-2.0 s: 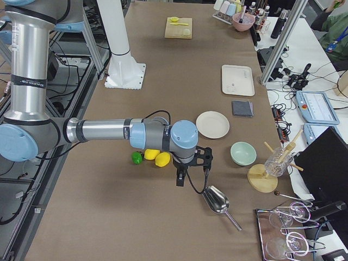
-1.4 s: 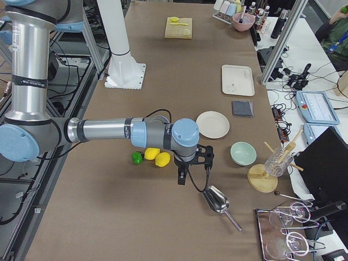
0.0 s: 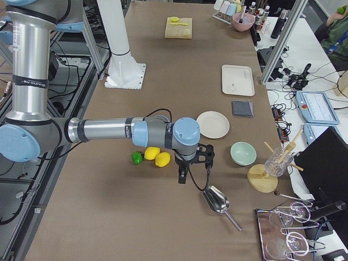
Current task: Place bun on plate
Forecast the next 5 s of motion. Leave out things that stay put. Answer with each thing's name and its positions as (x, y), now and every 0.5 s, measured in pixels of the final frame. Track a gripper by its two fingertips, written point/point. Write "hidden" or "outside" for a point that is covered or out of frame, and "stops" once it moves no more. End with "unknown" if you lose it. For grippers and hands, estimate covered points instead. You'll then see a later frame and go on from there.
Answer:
robot's left gripper: outside outside outside outside outside outside outside/(198, 3) (200, 4)/(199, 7) (200, 7)/(199, 10) stops
robot's right gripper: (185, 160)/(183, 179) (185, 160)/(183, 179) (185, 160)/(182, 180) (185, 160)/(182, 179) (185, 158)/(184, 178) (197, 142)/(197, 160) (211, 126)/(212, 141) (215, 122)/(216, 136) (210, 128)/(211, 140) (209, 130)/(210, 142) (212, 134)/(212, 136)

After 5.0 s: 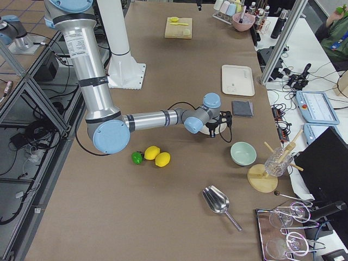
round cream plate: (211, 122) (213, 119) (211, 97) (207, 86) (200, 80) (194, 75) (191, 76) (188, 76) (185, 77) stops
robot's left gripper: (200, 7)/(200, 10) (200, 7)/(200, 10) (199, 9)/(200, 12) (192, 17)/(191, 21) (188, 24)/(188, 28) (189, 26)/(189, 31) (189, 26)/(189, 31) (189, 26)/(189, 31) (189, 26)/(188, 31) (188, 27)/(187, 32) (187, 29)/(186, 33)
robot's right gripper: (212, 134)/(212, 136) (217, 124)/(217, 125) (211, 103)/(211, 104) (203, 93)/(203, 94) (199, 88)/(199, 88) (193, 85)/(193, 85) (188, 85)/(188, 85) (185, 85)/(185, 86) (187, 83)/(186, 87) (194, 76)/(193, 88) (199, 76)/(197, 88)

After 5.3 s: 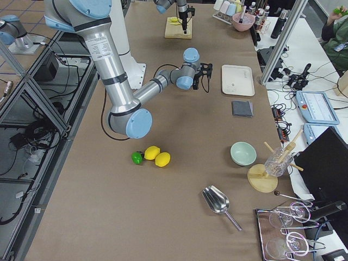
small pale bun: (186, 32) (188, 31) (189, 31) (197, 36) (201, 43) (194, 55) (186, 66) (182, 73) stops
robot's left gripper: (186, 29)/(185, 33) (186, 31)/(186, 32) (189, 29)/(188, 31) (199, 34)/(198, 35) (199, 46)/(199, 47) (187, 59)/(187, 61) (183, 68)/(183, 70) (181, 73)/(181, 75) (182, 73)/(182, 77) (185, 64)/(184, 71) (207, 38)/(205, 45)
robot's right gripper: (199, 76)/(197, 88) (200, 76)/(198, 88) (203, 76)/(201, 89) (208, 81)/(206, 94) (212, 99)/(210, 112) (208, 121)/(207, 136) (205, 130)/(204, 146) (201, 146)/(203, 163) (197, 153)/(198, 171) (196, 153)/(196, 171) (193, 158)/(192, 177)

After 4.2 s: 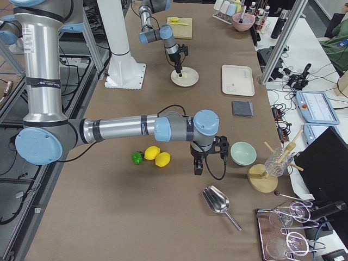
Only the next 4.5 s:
robot's left gripper: (182, 70)/(181, 76) (193, 54)/(191, 61) (215, 28)/(213, 35) (223, 17)/(222, 24) outside/(216, 4) outside outside outside stops
robot's right gripper: (197, 153)/(197, 171) (196, 154)/(195, 173) (192, 159)/(191, 178) (193, 159)/(192, 178) (193, 158)/(192, 178) stops

